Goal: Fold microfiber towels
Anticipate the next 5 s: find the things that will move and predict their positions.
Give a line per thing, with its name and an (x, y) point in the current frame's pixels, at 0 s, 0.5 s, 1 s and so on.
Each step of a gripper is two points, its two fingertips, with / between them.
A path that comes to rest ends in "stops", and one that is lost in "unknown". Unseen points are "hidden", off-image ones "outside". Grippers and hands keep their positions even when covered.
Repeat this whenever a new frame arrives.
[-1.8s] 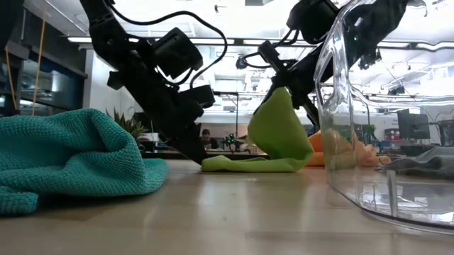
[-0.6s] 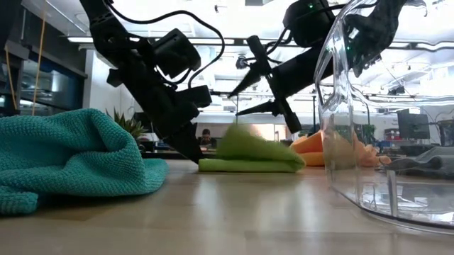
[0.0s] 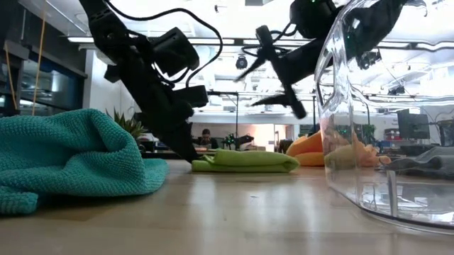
green microfiber towel: (245, 161) (244, 161) (244, 161) (242, 161) (255, 159) (324, 144) (407, 128) (418, 140) (423, 149) (423, 156) (423, 161)
robot's left gripper: (198, 166)/(198, 166) (185, 120)/(185, 120) (186, 56)/(186, 56) (181, 49)/(181, 49) (179, 53)/(179, 53) stops
robot's right gripper: (235, 83)/(246, 106) (277, 123)/(296, 138) (265, 146)/(285, 157) (252, 158)/(272, 169) (267, 164)/(268, 164) (328, 123)/(328, 123) (407, 98)/(407, 98) (451, 120)/(451, 120) outside outside outside

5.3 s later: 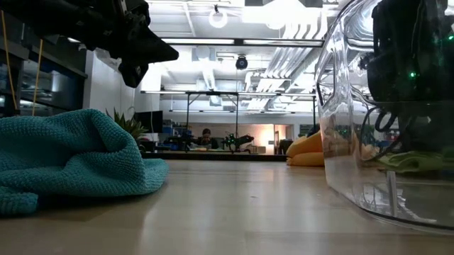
orange microfiber towel: (332, 151) (332, 151) (332, 151) (332, 151) (332, 151) (305, 153) (269, 154) (257, 154) stops
robot's left gripper: (178, 57)/(178, 57) (178, 57)/(178, 57) (184, 40)/(184, 40) (187, 15)/(187, 15) (190, 24)/(190, 24) (189, 24)/(189, 24) (174, 60)/(174, 60) (191, 82)/(192, 79) (225, 117)/(232, 107) (225, 131)/(228, 119) (216, 142)/(212, 140)
robot's right gripper: outside outside (298, 94)/(312, 98) (320, 95)/(332, 102) (344, 124)/(345, 124) (308, 162)/(308, 162) (243, 139)/(243, 139) (273, 75)/(273, 75) (281, 67)/(281, 67) stops

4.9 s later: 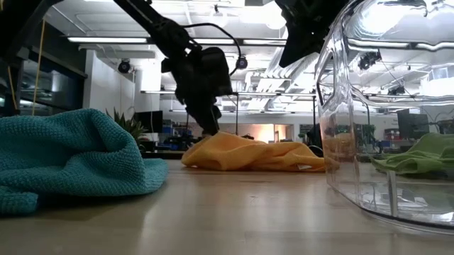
orange microfiber towel: (255, 154) (251, 152) (234, 136) (209, 130) (204, 151) (205, 154) (205, 154) (213, 154) (233, 153) (240, 152) (240, 152)
robot's left gripper: (219, 140)/(215, 136) (199, 140)/(198, 140) (207, 68)/(207, 68) (202, 65)/(202, 65) (193, 137)/(193, 137) (194, 139)/(194, 139) (194, 139)/(194, 139) (192, 136)/(193, 136) (188, 80)/(191, 73) (208, 107)/(211, 100) (228, 154)/(228, 154)
robot's right gripper: (281, 67)/(281, 67) (282, 67)/(282, 67) (283, 68)/(283, 68) (284, 72)/(284, 72) (273, 93)/(274, 94) (233, 138)/(246, 147) (237, 145)/(243, 149) (239, 138)/(239, 139) (272, 105)/(272, 105) (284, 103)/(284, 103) (281, 102)/(281, 102)

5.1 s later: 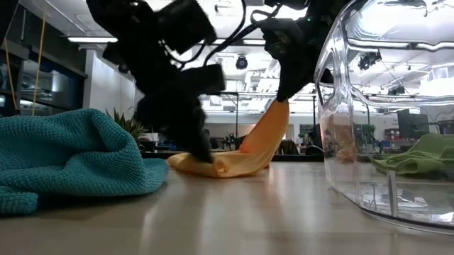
orange microfiber towel: (240, 152) (221, 138) (235, 146) (242, 151) (242, 151) (240, 151) (239, 151) (239, 151) (238, 130) (225, 90) (216, 83)
robot's left gripper: (212, 165)/(212, 167) (169, 125)/(169, 125) (134, 130)/(134, 130) (159, 111)/(159, 110) (219, 129)/(213, 127) (206, 158)/(194, 160) (191, 158)/(178, 157) (184, 160)/(179, 160) (188, 96)/(188, 96) (179, 2)/(179, 2) (182, 5)/(182, 5)
robot's right gripper: (281, 102)/(281, 102) (295, 108)/(295, 108) (296, 107)/(296, 107) (293, 106)/(293, 106) (291, 105)/(291, 105) (289, 104)/(289, 104) (288, 104)/(288, 104) (288, 104)/(288, 104) (291, 76)/(291, 76) (285, 23)/(285, 23) (285, 29)/(285, 29)

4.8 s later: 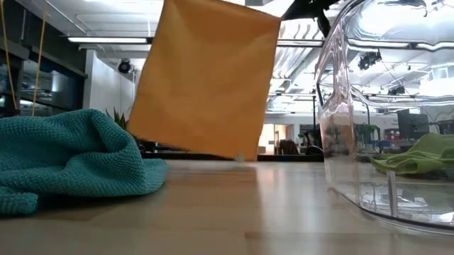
orange microfiber towel: (206, 79) (229, 87) (238, 102) (240, 118) (242, 126) (238, 131) (235, 134) (237, 131) (238, 129) (242, 128) (245, 129)
robot's left gripper: outside (190, 23)/(190, 23) (186, 40)/(186, 40) (178, 77)/(178, 77) (156, 95)/(156, 95) (159, 88)/(159, 88) (170, 100)/(170, 100) (181, 120)/(181, 120) (186, 102)/(186, 102) (171, 70)/(171, 70) (175, 99)/(175, 99)
robot's right gripper: (281, 20)/(281, 20) (290, 34)/(290, 34) (292, 44)/(292, 44) (316, 59)/(316, 59) (337, 110)/(337, 110) (329, 99)/(329, 99) (298, 107)/(298, 107) (298, 134)/(298, 134) (297, 106)/(297, 106) (336, 67)/(336, 67) (322, 86)/(322, 86)

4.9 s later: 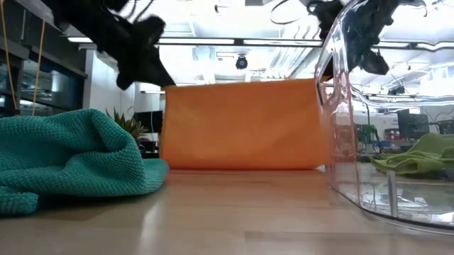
orange microfiber towel: (245, 127) (244, 137) (242, 146) (244, 154) (250, 159) (251, 159) (251, 159) (251, 159) (244, 160) (244, 160) (248, 161)
robot's left gripper: (174, 89)/(174, 89) (182, 122)/(182, 122) (178, 129)/(178, 129) (177, 128)/(178, 128) (171, 124)/(177, 124) (190, 101)/(197, 98) (214, 126)/(215, 125) (201, 152)/(201, 152) (174, 169)/(174, 169) (170, 166)/(170, 166) (173, 164)/(173, 164)
robot's right gripper: (325, 81)/(325, 81) (317, 119)/(317, 119) (306, 141)/(306, 141) (305, 142)/(305, 142) (300, 137)/(310, 140) (294, 103)/(307, 110) (305, 102)/(318, 108) (328, 132)/(343, 136) (317, 139)/(334, 146) (294, 158)/(310, 165) (291, 167)/(304, 170)

